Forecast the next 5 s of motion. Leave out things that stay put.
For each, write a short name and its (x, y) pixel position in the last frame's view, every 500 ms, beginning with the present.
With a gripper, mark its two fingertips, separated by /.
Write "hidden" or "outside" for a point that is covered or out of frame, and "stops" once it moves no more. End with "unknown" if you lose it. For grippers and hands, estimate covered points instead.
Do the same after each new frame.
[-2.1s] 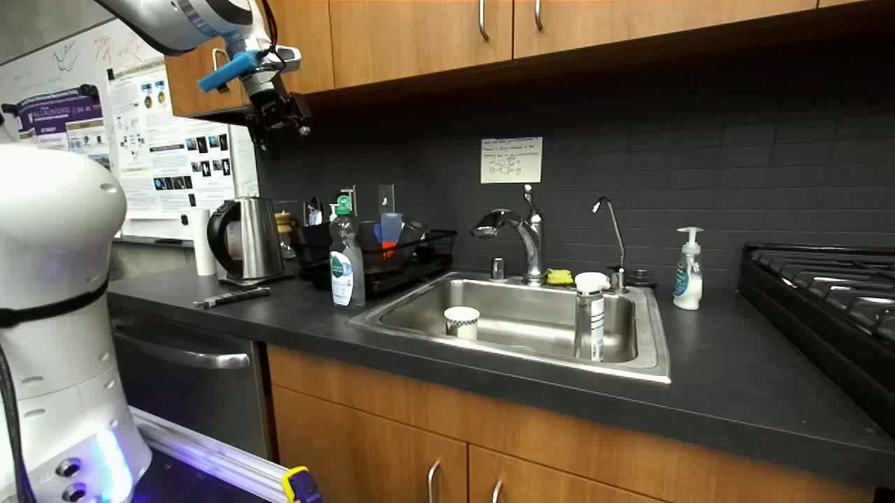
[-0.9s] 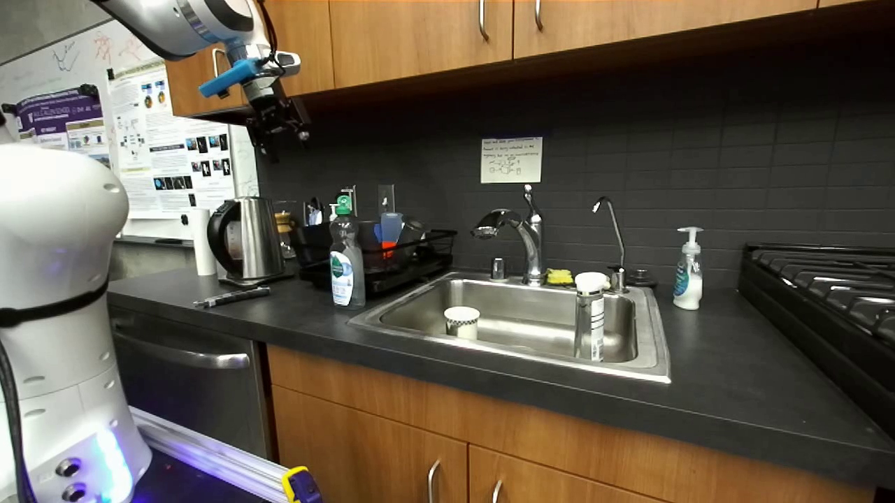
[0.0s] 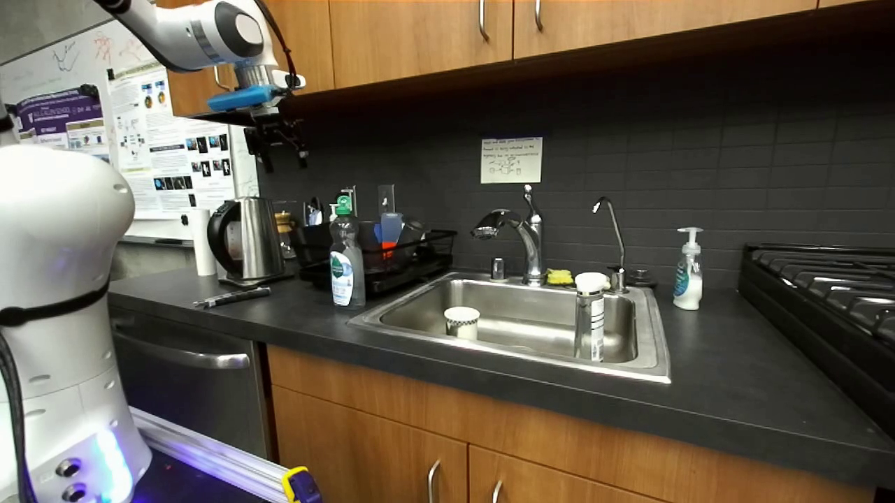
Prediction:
gripper: (304, 171)/(272, 175) (310, 180)/(274, 182) (311, 183)/(275, 187) (304, 186)/(273, 193) (301, 189)/(271, 198) (299, 195)/(269, 206) (293, 196)/(263, 208) (296, 198)/(269, 211) (302, 202)/(275, 216) (301, 209)/(276, 221) (298, 215)/(284, 222)

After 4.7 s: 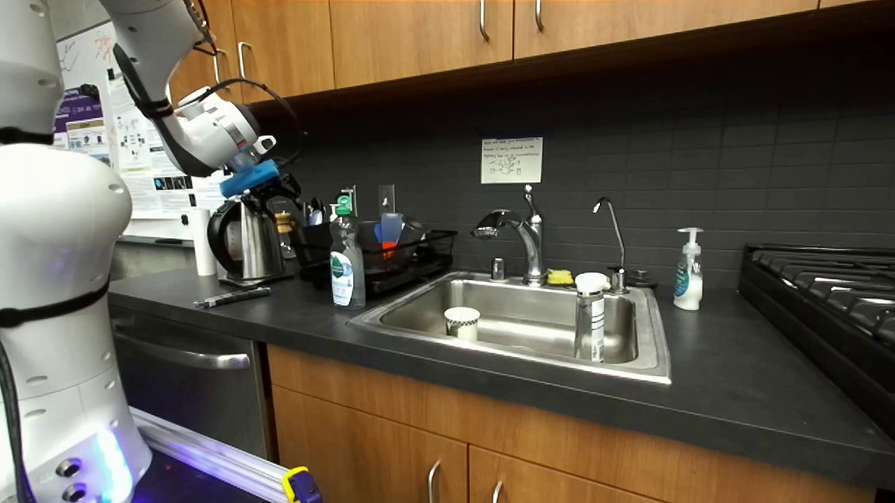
gripper: (301, 210)/(277, 221) (297, 216)/(284, 222) (301, 211)/(276, 223) (303, 209)/(276, 222) (305, 209)/(278, 222) (302, 218)/(289, 223) (304, 215)/(293, 220) (311, 203)/(287, 214) stops

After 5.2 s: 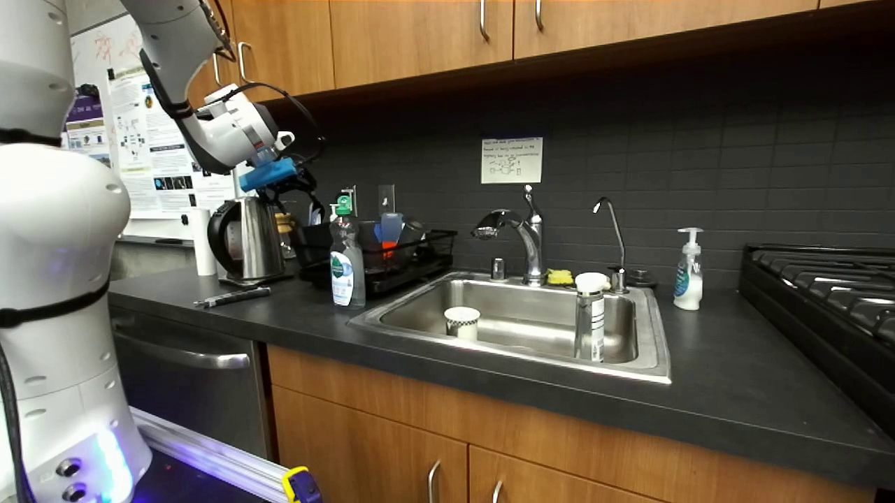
gripper: (315, 203)/(287, 213) (316, 206)/(288, 216) (317, 210)/(289, 219) (313, 211)/(285, 219) (311, 217)/(282, 223) (303, 221)/(279, 224) (297, 224)/(279, 226) (308, 212)/(278, 216) (317, 206)/(287, 212) stops

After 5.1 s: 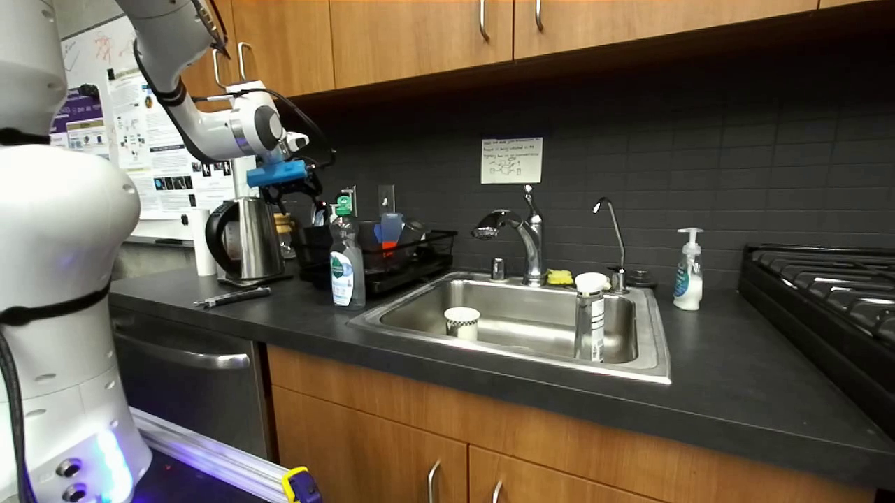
gripper: (317, 208)/(287, 214) (316, 211)/(286, 217) (315, 214)/(285, 220) (313, 216)/(289, 221) (312, 216)/(290, 221) (310, 217)/(303, 219) (310, 217)/(310, 217) (310, 209)/(309, 209) (310, 202)/(304, 204) (318, 193)/(297, 200) (321, 191)/(293, 202)

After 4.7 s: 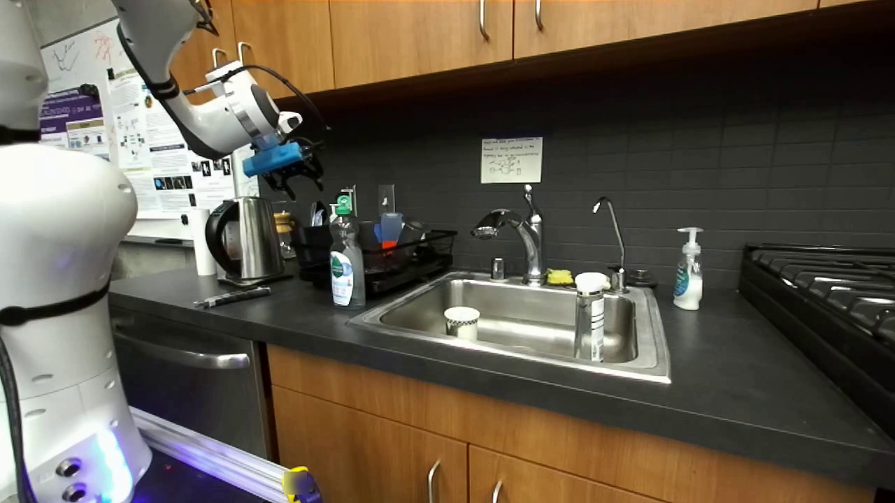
gripper: (321, 190)/(296, 199) (321, 192)/(293, 203) (321, 193)/(292, 203) (321, 193)/(292, 204) (321, 193)/(292, 204) (320, 192)/(292, 204) (322, 195)/(296, 207) (323, 200)/(297, 212) (321, 206)/(301, 215) (318, 208)/(310, 212) (317, 207)/(311, 210)

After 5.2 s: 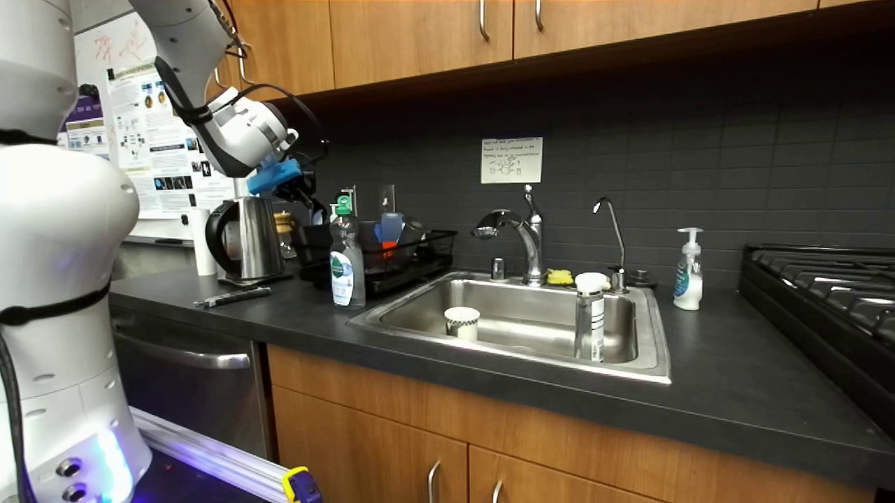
metal fork: (313, 231) (309, 218) (306, 206) (298, 196) (285, 194) (273, 204) (262, 224) (252, 239) (243, 254) (239, 265) (238, 274)
gripper: (316, 204)/(311, 206) (312, 191)/(306, 193) (306, 176)/(300, 178) (300, 164)/(294, 166) (289, 164)/(283, 166) (285, 174)/(279, 176) (280, 199)/(274, 200) (273, 215)/(266, 216) (269, 231)/(262, 232) (263, 241)/(257, 242) (259, 251)/(253, 252)

